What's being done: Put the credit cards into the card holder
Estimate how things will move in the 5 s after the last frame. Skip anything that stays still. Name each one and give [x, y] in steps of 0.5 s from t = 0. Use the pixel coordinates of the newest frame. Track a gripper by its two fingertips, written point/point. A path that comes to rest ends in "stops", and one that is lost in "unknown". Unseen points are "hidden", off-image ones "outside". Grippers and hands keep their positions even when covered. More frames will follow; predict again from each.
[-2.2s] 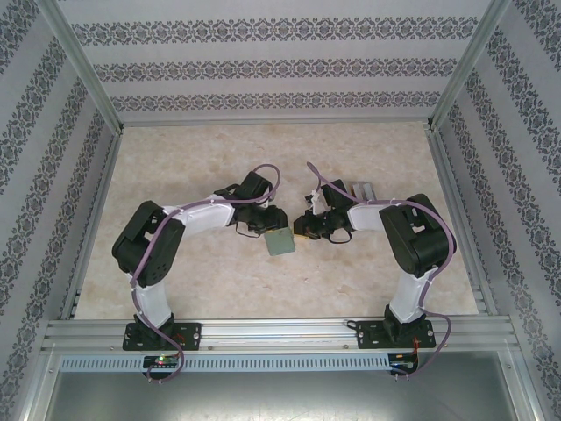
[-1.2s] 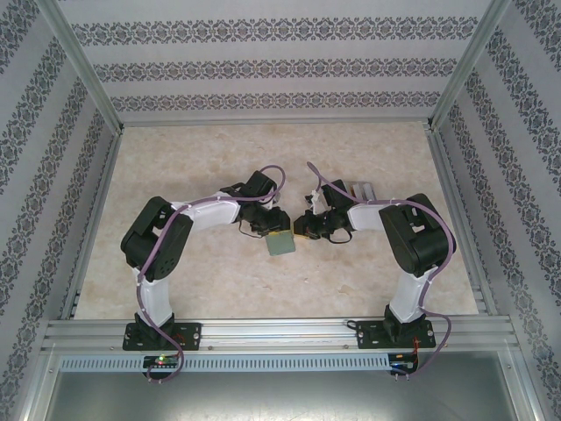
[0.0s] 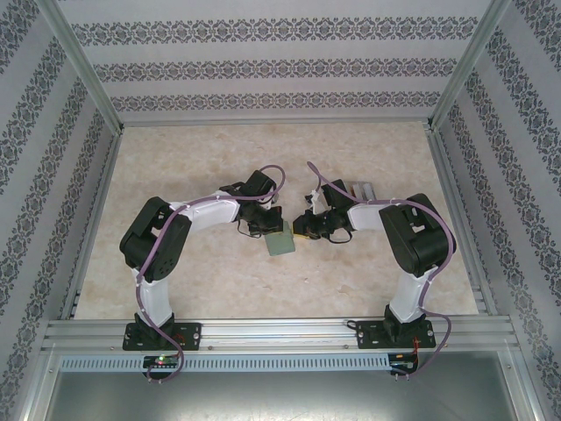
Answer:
green card holder: [280, 238] [276, 239] [274, 240] [272, 241] [270, 241] [269, 240] stops
robot's left gripper: [281, 231]/[281, 231] [281, 230]/[282, 230] [277, 236]/[278, 236] [276, 233]/[277, 233] [276, 233]/[277, 233] [273, 231]/[273, 231] [271, 234]/[272, 234] stops
robot's right gripper: [291, 232]/[294, 233] [289, 231]/[294, 233] [283, 235]/[289, 237] [281, 242]/[288, 244] [279, 248]/[284, 250] [280, 248]/[281, 248] [280, 248]/[281, 248] [280, 248]/[281, 248] [280, 248]/[281, 249] [277, 239]/[280, 240] [279, 220]/[281, 222]

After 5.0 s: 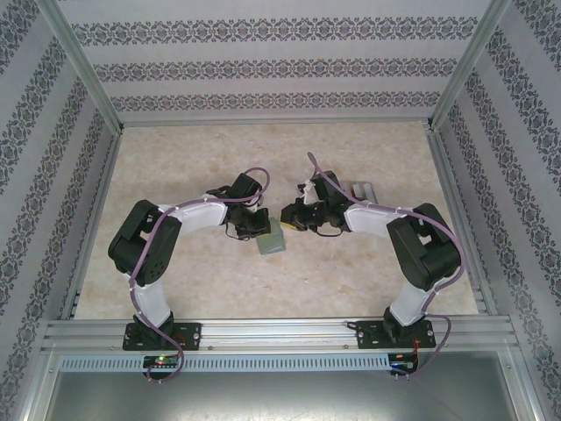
robot's left gripper: [268, 233]/[268, 233] [268, 233]/[268, 233] [268, 234]/[268, 234] [269, 234]/[269, 234] [277, 234]/[277, 234] [279, 233]/[279, 233] [279, 233]/[279, 233] [280, 234]/[280, 234] [279, 233]/[279, 233] [276, 233]/[278, 232] [268, 227]/[271, 226]
robot's right gripper: [279, 220]/[281, 222] [271, 226]/[272, 227] [271, 230]/[272, 231] [274, 231]/[275, 231] [289, 231]/[289, 231] [282, 236]/[283, 236] [282, 233]/[283, 234] [282, 232]/[282, 232] [283, 233]/[283, 233] stops

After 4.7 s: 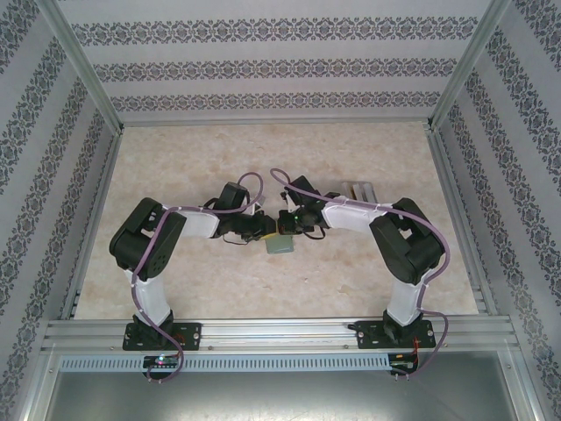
robot's left gripper: [275, 233]/[278, 231] [264, 229]/[267, 227] [261, 232]/[265, 231] [261, 232]/[265, 230] [261, 232]/[265, 230] [261, 232]/[265, 230] [259, 231]/[263, 229] stops
robot's right gripper: [281, 231]/[282, 231] [282, 239]/[283, 239] [278, 231]/[281, 231] [278, 241]/[286, 241] stops

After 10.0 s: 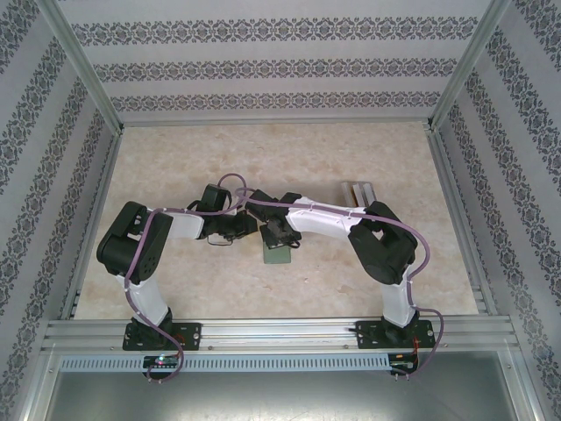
robot's left gripper: [257, 230]/[258, 229] [257, 230]/[258, 229] [257, 230]/[258, 229] [257, 230]/[258, 229] [257, 230]/[258, 229] [257, 230]/[258, 229] [257, 230]/[258, 229] [256, 230]/[258, 229] [254, 236]/[259, 235] [256, 247]/[260, 246] [257, 247]/[260, 246]

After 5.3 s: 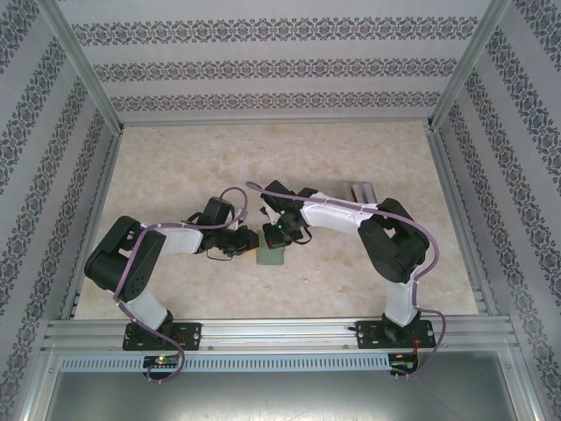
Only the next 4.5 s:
robot's left gripper: [257, 247]/[261, 246] [257, 247]/[261, 246] [257, 247]/[260, 246] [257, 247]/[260, 246] [258, 246]/[261, 245] [258, 246]/[261, 245] [254, 242]/[258, 240] [251, 234]/[256, 232] [230, 221]/[240, 218] [179, 215]/[211, 217]
robot's right gripper: [272, 246]/[273, 246] [273, 244]/[273, 244] [272, 242]/[273, 242] [271, 243]/[271, 243] [271, 244]/[271, 244] [271, 244]/[272, 244] [268, 223]/[275, 223] [273, 237]/[280, 236] [282, 224]/[292, 221] [341, 211]/[374, 204]

